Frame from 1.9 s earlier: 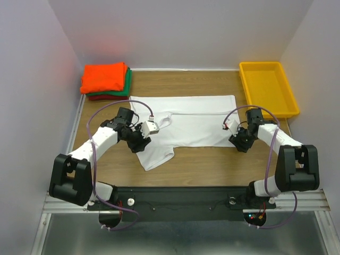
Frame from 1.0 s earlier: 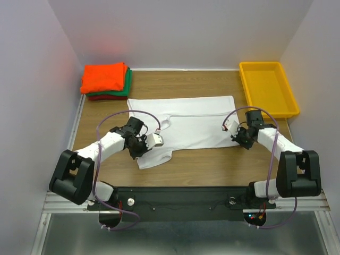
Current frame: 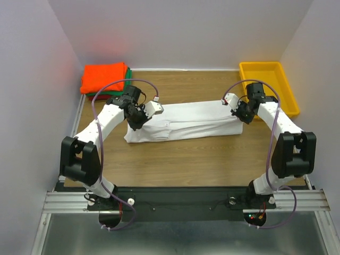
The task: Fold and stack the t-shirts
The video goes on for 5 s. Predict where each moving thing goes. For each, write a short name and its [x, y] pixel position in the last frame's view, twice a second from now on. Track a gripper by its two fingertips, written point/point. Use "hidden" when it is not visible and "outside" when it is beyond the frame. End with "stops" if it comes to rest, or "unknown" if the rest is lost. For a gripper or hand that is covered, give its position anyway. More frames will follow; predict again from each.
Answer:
robot's left gripper: [141, 127]/[141, 127] [139, 119]/[139, 119] [140, 120]/[140, 120] [134, 116]/[138, 121] [130, 124]/[135, 128] [132, 136]/[134, 137] [133, 123]/[138, 126] [136, 129]/[142, 131] [139, 132]/[142, 132] [144, 118]/[144, 118] [149, 107]/[149, 107]
robot's right gripper: [242, 120]/[242, 120] [238, 114]/[238, 114] [237, 111]/[237, 111] [235, 112]/[239, 106] [231, 120]/[234, 117] [231, 129]/[233, 126] [222, 117]/[226, 114] [185, 122]/[188, 119] [179, 123]/[182, 121] [179, 122]/[182, 120] [182, 119]/[185, 117]

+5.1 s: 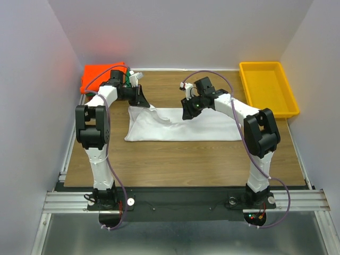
robot's left gripper: [150, 106]/[150, 106] [145, 109]/[145, 109] [145, 107]/[145, 107] [146, 115]/[146, 115] [147, 122]/[147, 122] [145, 123]/[148, 122] [146, 121]/[148, 120] [149, 116]/[151, 116] [151, 120]/[153, 120] [144, 111]/[146, 112] [144, 119]/[147, 120]
robot's right gripper: [182, 119]/[185, 117] [183, 118]/[186, 116] [166, 114]/[168, 112] [162, 121]/[164, 120] [161, 120]/[163, 118] [156, 111]/[157, 110] [160, 117]/[162, 116] [162, 116]/[164, 115] [164, 116]/[165, 115] [172, 112]/[174, 113] [207, 116]/[210, 115]

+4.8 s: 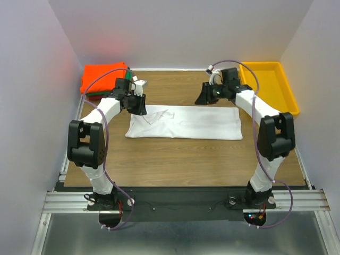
white t-shirt: [184, 122] [185, 123] [182, 128] [181, 129] [178, 126] [178, 125] [178, 124] [176, 118] [178, 114] stops
robot's left gripper: [143, 113]/[146, 113] [143, 125]/[146, 126] [156, 94]/[159, 95] [160, 93]/[163, 95] [165, 108]/[167, 109] [164, 98]/[168, 100] [165, 101]/[168, 102] [165, 102]/[168, 103] [163, 95]/[167, 96] [144, 54]/[159, 65] [159, 120]/[163, 134]
robot's right gripper: [194, 104]/[197, 103] [218, 131]/[220, 130] [193, 162]/[195, 159] [196, 154]/[198, 152] [188, 160]/[190, 158] [178, 126]/[180, 124] [184, 109]/[187, 108] [186, 107]/[188, 107] [185, 101]/[189, 100] [189, 80]/[201, 69] [197, 140]/[200, 125]

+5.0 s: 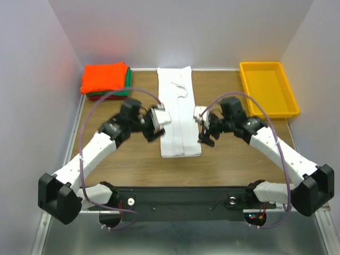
white t-shirt: [178, 113] [178, 113] [178, 113] [178, 113] [177, 117] [176, 116] [175, 111] [174, 108] [173, 106] stops
robot's left gripper: [159, 121]/[163, 134] [168, 147]/[168, 157] [168, 149]/[168, 159] [169, 154]/[169, 154] [168, 162]/[168, 162] [167, 144]/[167, 144] [166, 120]/[166, 120] [163, 113]/[163, 113] [163, 109]/[163, 109] [161, 101]/[161, 107] [154, 108]/[154, 115]
robot's right gripper: [197, 141]/[200, 125] [201, 160]/[200, 151] [197, 157]/[196, 150] [196, 154]/[196, 154] [197, 151]/[197, 151] [197, 140]/[197, 140] [194, 122]/[194, 122] [191, 115]/[191, 115] [190, 110]/[190, 110] [189, 107]/[192, 99] [190, 115]/[191, 109]

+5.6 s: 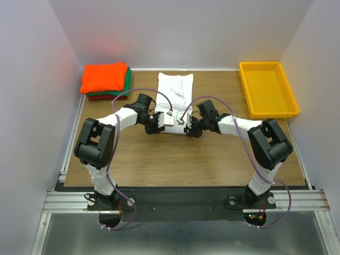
white t-shirt: [174, 104] [174, 104] [174, 101] [176, 125] [176, 138] [174, 135] [173, 132] [173, 132] [170, 126] [169, 122] [169, 123]
robot's left gripper: [160, 126]/[160, 133] [159, 129]/[159, 131] [160, 119]/[160, 119] [158, 137]/[158, 137] [161, 128]/[161, 128] [161, 120]/[161, 120] [157, 119]/[157, 125] [154, 104]/[157, 109] [161, 117]/[164, 117] [160, 106]/[162, 106] [160, 130]/[163, 129]
robot's right gripper: [186, 135]/[186, 130] [186, 133]/[186, 133] [188, 121]/[188, 121] [195, 136]/[195, 136] [196, 131]/[196, 131] [193, 120]/[193, 120] [191, 119]/[193, 111] [188, 111]/[190, 109] [181, 116]/[182, 116] [181, 99]/[182, 99] [176, 130]/[177, 131]

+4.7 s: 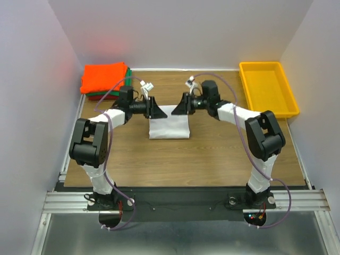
robot's left gripper: [165, 115]/[167, 116] [156, 128]/[159, 128] [164, 132]/[165, 133] [153, 140]/[154, 140] [156, 126]/[156, 127] [148, 94]/[154, 96] [163, 112]/[167, 109] [151, 117]/[156, 112] [114, 92]/[126, 92] [93, 95]/[108, 92] [96, 103]/[111, 99]
robot's right gripper: [172, 112]/[174, 112] [179, 128]/[180, 128] [170, 128]/[172, 128] [177, 136]/[179, 137] [169, 106]/[170, 106] [173, 100]/[175, 100] [172, 105]/[178, 107] [174, 110]/[181, 113] [167, 110]/[173, 106] [150, 135]/[152, 132] [148, 137]/[150, 133]

